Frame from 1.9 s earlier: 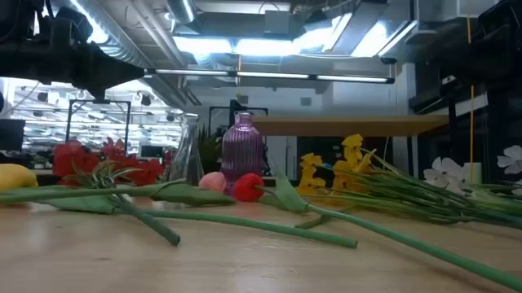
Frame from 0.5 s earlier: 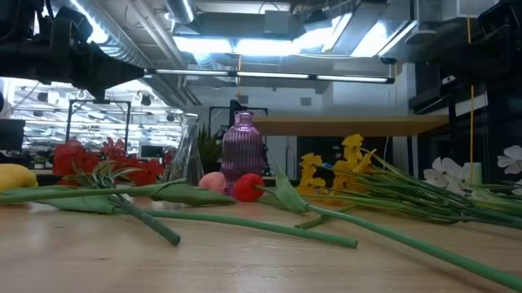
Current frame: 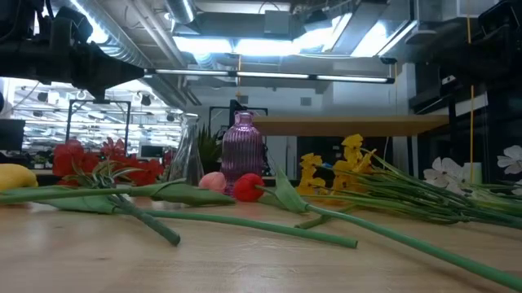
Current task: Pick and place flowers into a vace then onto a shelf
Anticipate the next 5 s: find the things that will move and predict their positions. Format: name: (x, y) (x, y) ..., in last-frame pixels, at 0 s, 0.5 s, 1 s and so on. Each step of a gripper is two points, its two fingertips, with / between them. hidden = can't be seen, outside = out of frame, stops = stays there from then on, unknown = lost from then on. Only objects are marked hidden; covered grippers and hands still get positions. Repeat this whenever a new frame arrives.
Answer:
robot's left gripper: (143, 75)/(143, 75) (143, 75)/(143, 75) (143, 75)/(143, 75) (143, 75)/(143, 75) (143, 75)/(143, 75) (143, 75)/(143, 75) (143, 74)/(143, 74) (140, 55)/(140, 55) (157, 57)/(157, 57) (175, 46)/(175, 46) (178, 53)/(178, 53)
robot's right gripper: (435, 56)/(433, 57) (435, 56)/(433, 57) (435, 56)/(433, 57) (435, 56)/(433, 57) (435, 56)/(433, 57) (435, 52)/(433, 53) (435, 45)/(433, 46) (435, 47)/(433, 47) (433, 29)/(433, 29) (411, 30)/(410, 30) (386, 21)/(386, 21)

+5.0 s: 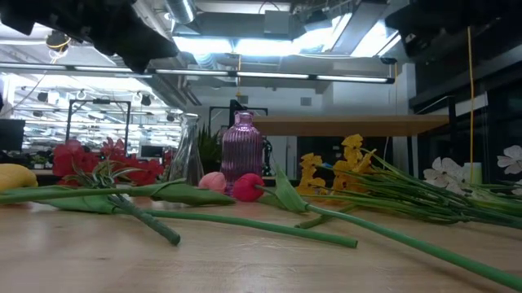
robot's right gripper: (386, 21)/(386, 21) (373, 31)/(373, 31) (379, 47)/(379, 47) (365, 35)/(365, 35) (378, 112)/(378, 112) (364, 153)/(365, 157) (347, 150)/(356, 163) (327, 186)/(342, 194) (319, 182)/(336, 191) (320, 225)/(337, 225) (330, 234)/(347, 231)

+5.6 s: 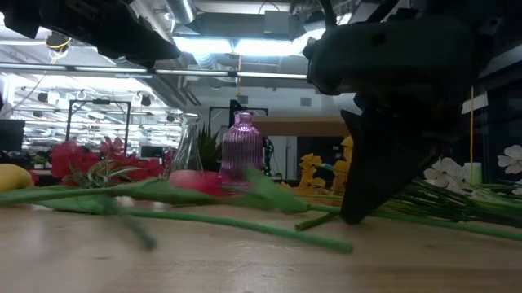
red tulip: (326, 208) (343, 177) (330, 68) (320, 47) (310, 25) (297, 28) (293, 28) (292, 28) (293, 28) (283, 28) (252, 26)
pink tulip: (121, 191) (116, 201) stops
robot's left gripper: (179, 54)/(178, 54) (179, 54)/(178, 54) (178, 53)/(178, 53) (179, 53)/(178, 53) (189, 34)/(183, 28) (212, 3)/outside outside outside outside outside outside
robot's right gripper: (345, 235)/(347, 235) (353, 182)/(353, 182) (338, 72)/(338, 72) (317, 39)/(317, 39) (303, 11)/(303, 11) (285, 17)/(285, 17) (283, 17)/(283, 17) (284, 14)/(284, 14) (284, 14)/(284, 14) (287, 10)/(285, 14) (290, 5)/(285, 13)

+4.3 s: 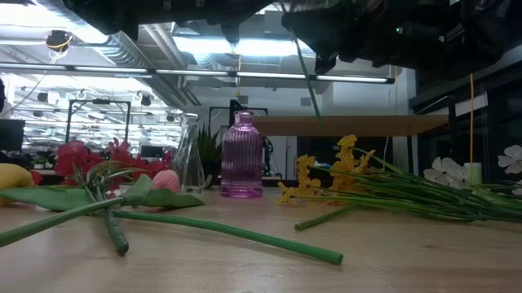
red tulip: (292, 28) (268, 27) (227, 24) (191, 21) (178, 20) (174, 33) (178, 50) (183, 67) (187, 76) (192, 81) (201, 83)
robot's left gripper: outside outside (219, 1)/(219, 0) (186, 1)/(186, 1) outside (174, 19)/(174, 19) (182, 40)/(182, 39) (189, 59)/(189, 59) (189, 70)/(191, 68) (184, 58)/(188, 54) (174, 37)/(176, 30)
robot's right gripper: (285, 15)/(284, 17) (290, 5)/(286, 12) (289, 8)/(285, 14) (287, 14)/(287, 14) (287, 17)/(286, 17) stops

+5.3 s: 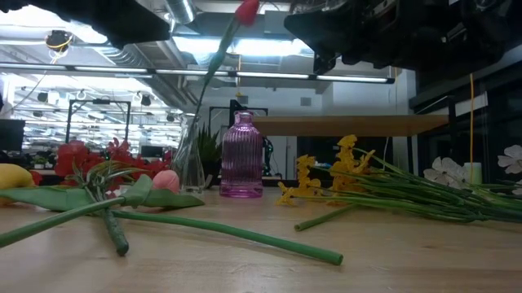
robot's left gripper: (169, 37)/(168, 30) (157, 30)/(149, 23) (147, 46)/(141, 43) (134, 38)/(133, 38) (116, 43)/(116, 43) (113, 51)/(113, 51) (113, 51)/(112, 51) (113, 51)/(112, 51) (113, 51)/(113, 51) (142, 57)/(135, 53) (141, 87)/(134, 78)
robot's right gripper: (285, 22)/(285, 22) (259, 64)/(259, 64) (227, 51)/(227, 51) (169, 14)/(169, 14) (145, 65)/(146, 66) (117, 112)/(121, 115) (109, 121)/(131, 137) (97, 103)/(118, 119) (117, 53)/(131, 66) (175, 70)/(181, 75) (204, 75)/(205, 80)

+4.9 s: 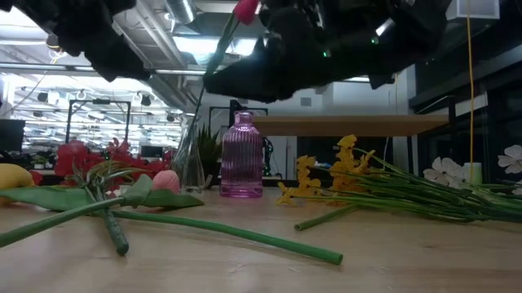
yellow tulip: (124, 213) (124, 213) (124, 213) (124, 213) (124, 213) (124, 213) (124, 213) (103, 215) (81, 216) (80, 212) (98, 205)
pink tulip: (116, 201) (116, 201) (116, 201) (116, 201) (116, 201) (116, 201) (116, 201) (110, 198) (103, 195) (104, 186) (112, 177)
red flower bunch: (103, 180) (103, 180) (103, 180) (103, 180) (103, 180) (103, 180) (103, 181) (111, 181) (119, 180) (135, 161) (151, 132)
clear glass vase: (188, 157) (188, 157) (188, 157) (188, 157) (188, 157) (188, 157) (188, 157) (189, 157) (191, 157) (195, 157) (200, 157)
robot's left gripper: (147, 79)/(139, 70) (122, 69)/(123, 53) (102, 92)/(108, 86) (102, 114)/(120, 110) (88, 155)/(110, 154) (67, 165)/(92, 164) (79, 175)/(103, 173) (79, 187)/(103, 185) (88, 202)/(108, 201) (130, 172)/(131, 172) (133, 124)/(134, 123)
robot's right gripper: (204, 77)/(205, 82) (204, 78)/(204, 81) (236, 46)/(228, 55) (258, 32)/(246, 42) (262, 28)/(249, 39) (279, 9)/(261, 21) (281, 9)/(262, 20) (286, 9)/(266, 21) (287, 12)/(266, 24) (291, 28)/(270, 38) (292, 30)/(271, 41)

